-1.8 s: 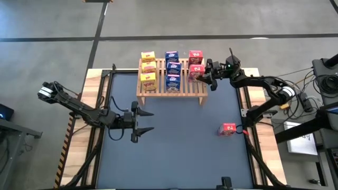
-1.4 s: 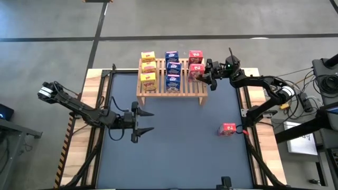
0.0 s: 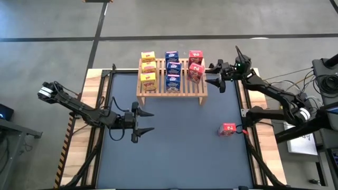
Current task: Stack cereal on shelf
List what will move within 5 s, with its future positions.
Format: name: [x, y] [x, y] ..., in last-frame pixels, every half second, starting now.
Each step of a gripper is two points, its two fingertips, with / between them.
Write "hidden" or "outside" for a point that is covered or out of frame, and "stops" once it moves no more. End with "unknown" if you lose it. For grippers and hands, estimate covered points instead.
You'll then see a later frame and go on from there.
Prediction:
robot's left gripper: [154, 116]/[154, 127] [154, 116]/[154, 127] [154, 116]/[154, 127] [154, 116]/[154, 127] [154, 116]/[154, 127] [154, 116]/[154, 128] [154, 116]/[154, 128] [154, 115]/[154, 126] [148, 113]/[148, 125] stops
robot's right gripper: [205, 80]/[205, 72] [206, 88]/[205, 81] [199, 91]/[199, 83] [198, 88]/[199, 80] [198, 85]/[200, 77] [200, 86]/[202, 79] [207, 103]/[206, 96] [213, 115]/[212, 107] [221, 116]/[222, 109] [226, 127]/[227, 119] [227, 132]/[227, 124]

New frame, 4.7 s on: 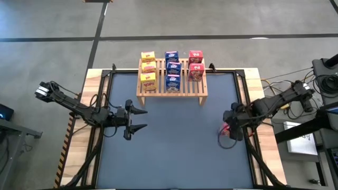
red cereal box: [227, 129] [227, 129] [223, 130] [212, 123] [205, 118] [198, 120] [197, 106] [200, 91] [199, 89] [199, 87] [199, 86]
robot's left gripper: [147, 113]/[147, 124] [148, 114]/[148, 125] [148, 114]/[148, 125] [148, 114]/[148, 125] [150, 115]/[150, 127] [159, 119]/[159, 131] [165, 122]/[165, 134] [163, 121]/[163, 133] stops
robot's right gripper: [227, 130]/[227, 122] [226, 132]/[227, 124] [225, 131]/[225, 126] [218, 126]/[218, 121] [213, 117]/[214, 111] [204, 123]/[204, 117] [203, 109]/[203, 104] [202, 94]/[202, 88] [199, 90]/[199, 85] [198, 89]/[198, 82] [197, 88]/[197, 81]

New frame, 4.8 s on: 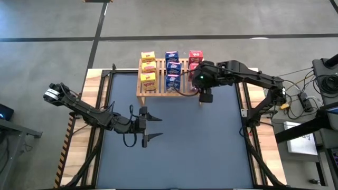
robot's left gripper: [162, 121]/[163, 133] [162, 121]/[163, 133] [162, 121]/[163, 133] [162, 121]/[163, 133] [161, 120]/[161, 132] [138, 102]/[139, 114] [123, 97]/[124, 106] [124, 96]/[127, 104] stops

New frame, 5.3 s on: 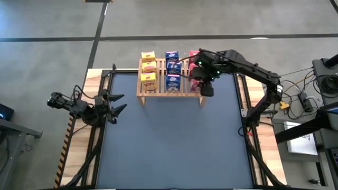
robot's right gripper: [198, 86]/[198, 81] [196, 85]/[196, 80] [197, 86]/[197, 81] [197, 86]/[197, 80] [195, 85]/[195, 80] [195, 86]/[195, 80] [196, 88]/[196, 79] [199, 86]/[199, 78] [205, 84]/[206, 74] [207, 94]/[204, 83] [213, 106]/[211, 96]

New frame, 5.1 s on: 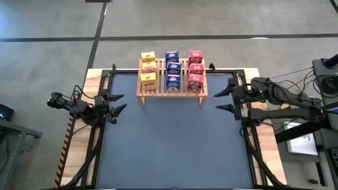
robot's right gripper: [215, 107]/[213, 97] [226, 108]/[225, 100] [216, 107]/[216, 100] [213, 102]/[214, 99] [213, 101]/[213, 101] [212, 101]/[212, 101] [216, 102]/[216, 102] [219, 99]/[219, 99] [213, 100]/[213, 100] stops

